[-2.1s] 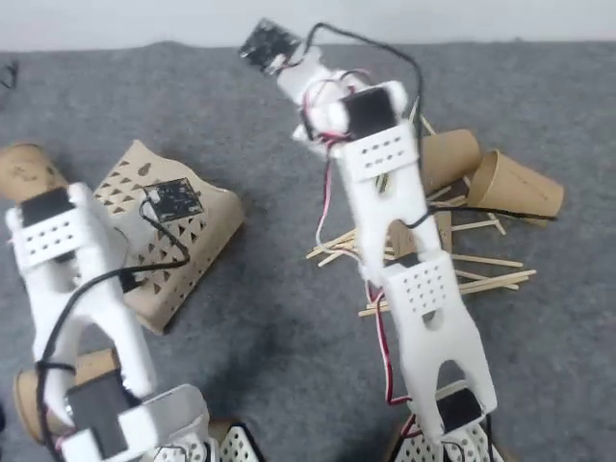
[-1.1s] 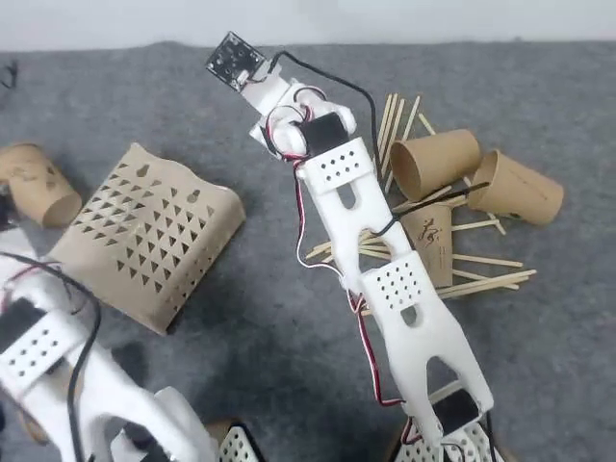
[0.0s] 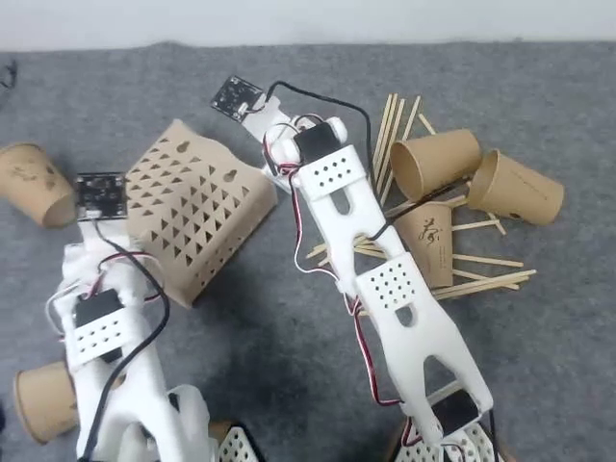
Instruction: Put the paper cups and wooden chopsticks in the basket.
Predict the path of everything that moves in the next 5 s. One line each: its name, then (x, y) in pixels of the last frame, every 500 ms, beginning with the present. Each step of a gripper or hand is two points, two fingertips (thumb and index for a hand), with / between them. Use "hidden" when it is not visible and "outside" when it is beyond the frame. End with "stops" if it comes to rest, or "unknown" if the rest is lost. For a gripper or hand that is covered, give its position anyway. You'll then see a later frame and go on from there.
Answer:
beige perforated basket: (183, 211) (183, 211) (183, 211) (185, 211) (192, 211) (195, 211) (195, 210) (190, 207) (181, 207) (175, 208) (169, 209)
left gripper: (111, 258)/(125, 255) (123, 258)/(137, 256) (70, 277)/(85, 270) (71, 277)/(86, 268) (93, 247)/(108, 241) (107, 225)/(122, 221) (110, 216)/(125, 212) (105, 219)/(121, 216) (98, 226)/(114, 224) (95, 228)/(111, 226) (94, 230)/(110, 228)
right gripper: (277, 187)/(293, 171) (267, 194)/(281, 177) (270, 173)/(285, 156) (262, 181)/(276, 163) (272, 195)/(283, 175) (278, 204)/(287, 182) (278, 203)/(288, 181) (265, 198)/(275, 179) (239, 194)/(249, 176) (225, 195)/(235, 178) (220, 202)/(230, 186)

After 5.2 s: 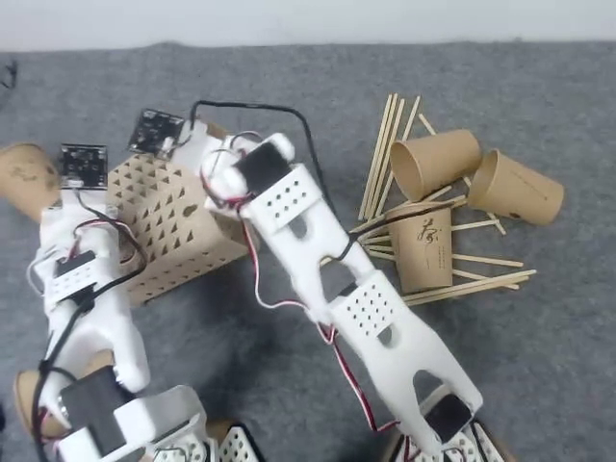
beige perforated basket: (167, 210) (157, 212) (147, 214) (127, 212) (107, 210) (91, 208) (91, 208) (91, 209) (94, 210) (99, 214) (130, 205)
left gripper: (93, 231)/(110, 229) (88, 234)/(104, 232) (46, 248)/(62, 243) outside outside outside outside outside (19, 251)/(45, 234) (37, 247)/(65, 233) (67, 229)/(87, 221)
right gripper: (218, 205)/(227, 189) (189, 218)/(197, 200) (177, 216)/(186, 196) (156, 216)/(165, 190) (134, 216)/(144, 183) (130, 209)/(142, 171) (194, 172)/(214, 139) (258, 135)/(287, 106) (286, 142)/(312, 116) (298, 136)/(326, 109) (305, 131)/(334, 105)

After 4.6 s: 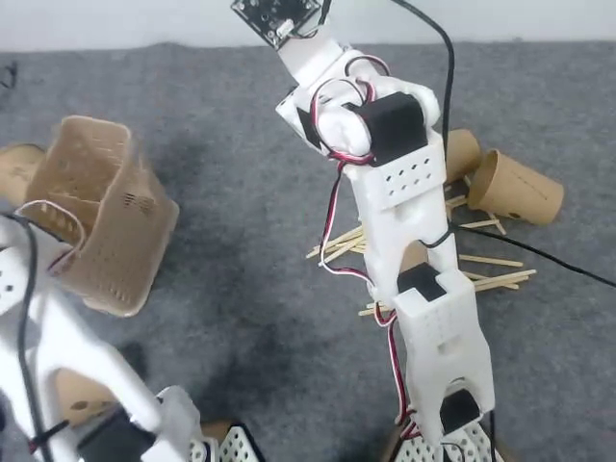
beige perforated basket: (100, 215) (138, 197) (160, 179) (197, 169) (211, 152) (209, 135) (208, 137) (208, 138) (208, 139) (208, 143) (206, 147)
left gripper: (40, 246)/(69, 233) (77, 221)/(96, 214) (91, 200)/(110, 194) (128, 183)/(145, 179) (138, 159)/(155, 155) (133, 140)/(161, 133) (79, 175)/(114, 163) (25, 211)/(67, 192) (27, 229)/(72, 210) (27, 229)/(72, 210) (54, 219)/(97, 201)
right gripper: (300, 135)/(329, 108) (308, 129)/(337, 104) (402, 104)/(439, 83) (422, 123)/(460, 105) (368, 137)/(402, 115) (339, 135)/(370, 110) (299, 131)/(328, 105) (259, 127)/(286, 100) (264, 127)/(289, 102) (264, 129)/(283, 108) (256, 128)/(278, 102)

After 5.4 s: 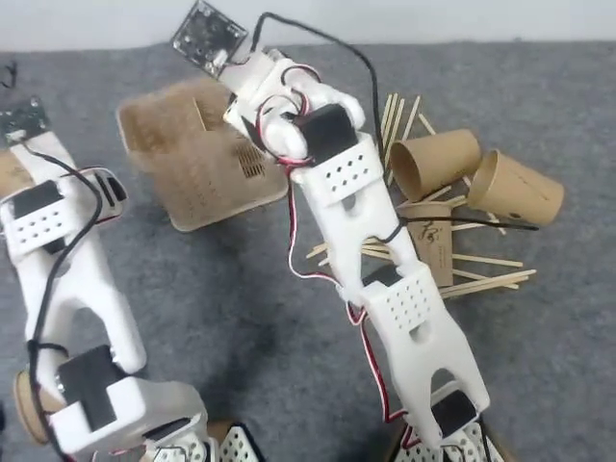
beige perforated basket: (205, 149) (205, 149) (205, 150) (210, 162) (214, 182) (228, 201) (243, 219) (258, 236) (268, 249) (261, 240) (253, 232)
brown paper cup: (435, 164) (435, 164) (435, 164) (435, 164) (435, 164) (435, 164) (435, 163) (436, 162) (435, 159) (428, 148) (422, 137)
left gripper: (75, 212)/(117, 194) (74, 210)/(116, 192) (72, 211)/(115, 193) (77, 208)/(120, 191) (86, 207)/(128, 192) (104, 201)/(149, 187) (109, 201)/(155, 188) (111, 203)/(157, 190) (113, 204)/(160, 192) (116, 204)/(163, 192) (119, 204)/(167, 193)
right gripper: (250, 127)/(273, 98) (264, 125)/(289, 100) (267, 128)/(288, 107) (270, 141)/(288, 125) (267, 155)/(284, 144) (286, 177)/(303, 167) (306, 202)/(322, 192) (323, 226)/(339, 216) (335, 240)/(350, 230) (324, 215)/(340, 205) (313, 191)/(329, 181)

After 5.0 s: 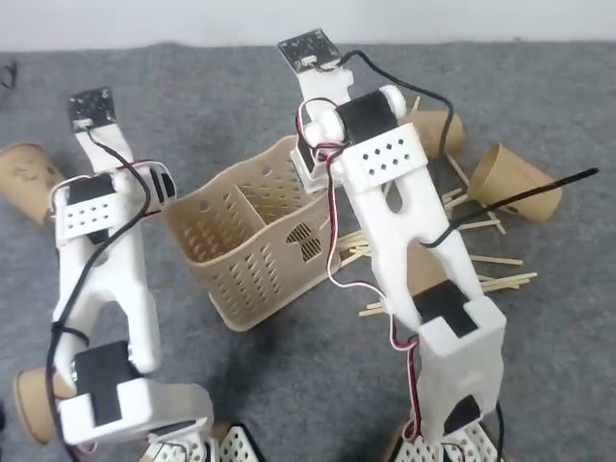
beige perforated basket: (253, 232) (245, 238) (236, 244) (235, 245) (235, 245) (235, 245) (235, 245) (235, 245) (239, 247) (246, 250) (246, 250)
brown paper cup: (422, 137) (415, 110) (408, 84) (408, 66) (411, 49) stops
left gripper: (119, 204)/(167, 193) (102, 203)/(149, 189) (85, 202)/(132, 186) (54, 213)/(98, 195) (19, 226)/(60, 207) (40, 252)/(82, 236) (53, 269)/(92, 250) (69, 266)/(107, 247) (92, 261)/(130, 242) (117, 252)/(159, 237) (117, 252)/(159, 236)
right gripper: (313, 191)/(329, 181) (303, 193)/(322, 181) (294, 196)/(314, 181) (391, 178)/(416, 168) (515, 154)/(545, 152) (460, 108)/(483, 98) (408, 104)/(431, 89) (413, 102)/(437, 86) (416, 90)/(444, 73) (415, 75)/(448, 55) (408, 100)/(437, 80)
hand on the right: outside outside outside outside outside (450, 410)/(477, 379) (380, 398)/(433, 370) (409, 383)/(458, 355) (411, 370)/(454, 342) (382, 367)/(417, 337) (391, 406)/(426, 365)

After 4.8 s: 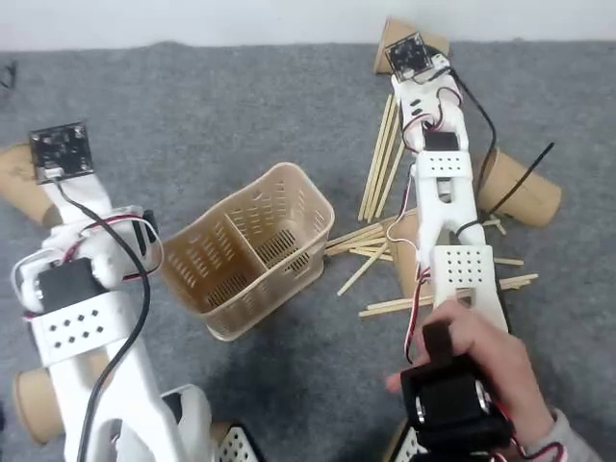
brown paper cup: (513, 189) (513, 189) (513, 189) (511, 189) (511, 188) (508, 194) (510, 210) (515, 229) (518, 244) stops
left gripper: (117, 252)/(159, 237) (117, 251)/(159, 236) (115, 249)/(157, 234) (120, 255)/(161, 238) (107, 251)/(148, 231) (104, 250)/(144, 229) (104, 250)/(144, 229) (104, 250)/(144, 229) (101, 247)/(141, 225) (61, 222)/(100, 194) (14, 200)/(50, 168)
right gripper: (409, 92)/(441, 71) (406, 112)/(431, 94) (423, 119)/(447, 106) (450, 143)/(472, 135) (513, 136)/(536, 133) (511, 161)/(532, 156) (510, 165)/(531, 160) (514, 161)/(535, 158) (528, 148)/(551, 146) (536, 131)/(562, 128) (499, 152)/(527, 146)
hand on the right: (389, 383)/(420, 352) (395, 441)/(435, 385) outside outside outside outside outside outside outside outside outside

